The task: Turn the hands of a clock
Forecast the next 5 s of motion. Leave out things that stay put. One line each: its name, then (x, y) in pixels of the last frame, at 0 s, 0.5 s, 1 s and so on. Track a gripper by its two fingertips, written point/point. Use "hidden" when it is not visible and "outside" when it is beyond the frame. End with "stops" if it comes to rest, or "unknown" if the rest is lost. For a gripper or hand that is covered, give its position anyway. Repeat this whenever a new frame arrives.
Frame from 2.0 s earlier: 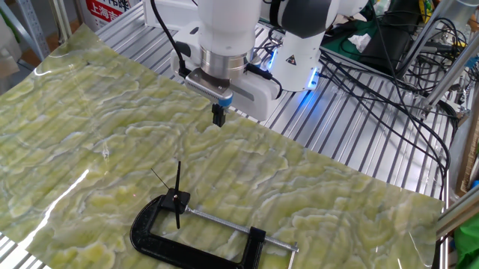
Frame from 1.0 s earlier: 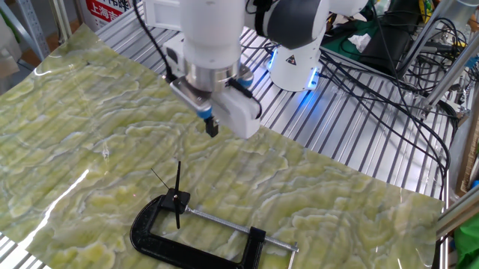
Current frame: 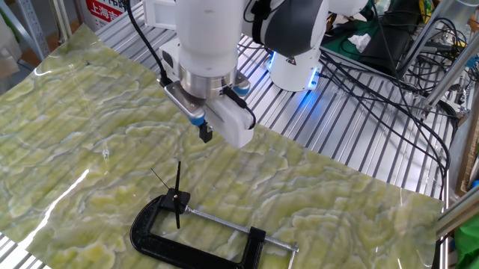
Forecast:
gripper: (205, 139)/(205, 139) (204, 138)/(204, 138) (205, 138)/(205, 138) (205, 138)/(205, 138) (206, 150)/(206, 150) (204, 167)/(204, 167) (195, 176)/(195, 176) (178, 181)/(178, 181) (174, 179)/(174, 179) stops

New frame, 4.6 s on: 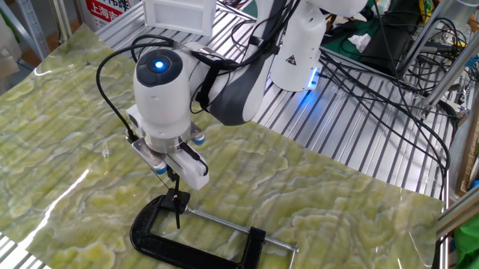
gripper: (173, 178)/(173, 178) (169, 176)/(169, 176) (158, 170)/(158, 170) (157, 166)/(157, 166) (162, 167)/(162, 167) (161, 167)/(161, 167) (162, 166)/(162, 166) (163, 172)/(163, 172) stops

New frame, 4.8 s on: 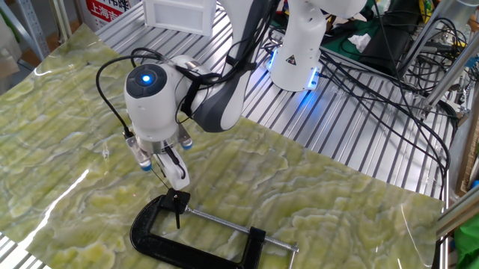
gripper: (165, 174)/(165, 174) (169, 173)/(169, 173) (173, 173)/(173, 173) (181, 175)/(181, 175) (185, 175)/(185, 175) (189, 176)/(189, 176) (191, 176)/(191, 176) (195, 178)/(195, 178) (194, 183)/(194, 183) (195, 186)/(195, 186) (197, 189)/(197, 189)

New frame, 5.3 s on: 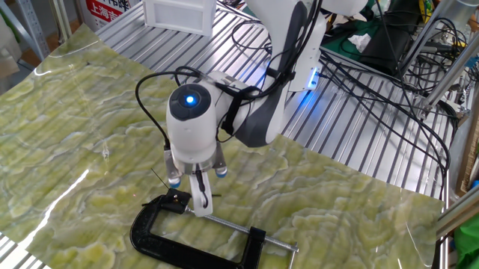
long black clock hand: (181, 198) (182, 200) (181, 200) (180, 201) (179, 203) (177, 204) (175, 204) (171, 203) stops
gripper: (197, 194)/(197, 194) (196, 197)/(196, 197) (196, 199)/(196, 199) (199, 204)/(199, 204) (192, 213)/(192, 213) (188, 215)/(188, 215) (185, 217)/(185, 217) (176, 220)/(176, 220) (173, 221)/(173, 221) (175, 220)/(175, 220) (181, 217)/(181, 217)

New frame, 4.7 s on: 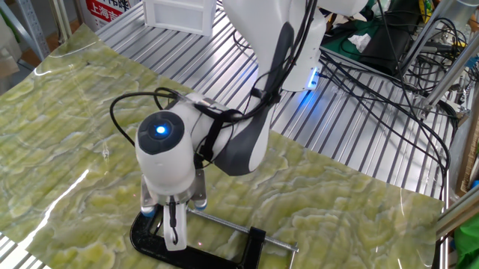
gripper: (178, 219)/(178, 219) (182, 215)/(182, 215) (182, 200)/(182, 200) (164, 184)/(164, 184) (146, 175)/(146, 175) (137, 173)/(137, 173) (136, 174)/(136, 174) (137, 174)/(137, 174) (137, 174)/(137, 174) (150, 173)/(150, 173) (167, 171)/(167, 171)

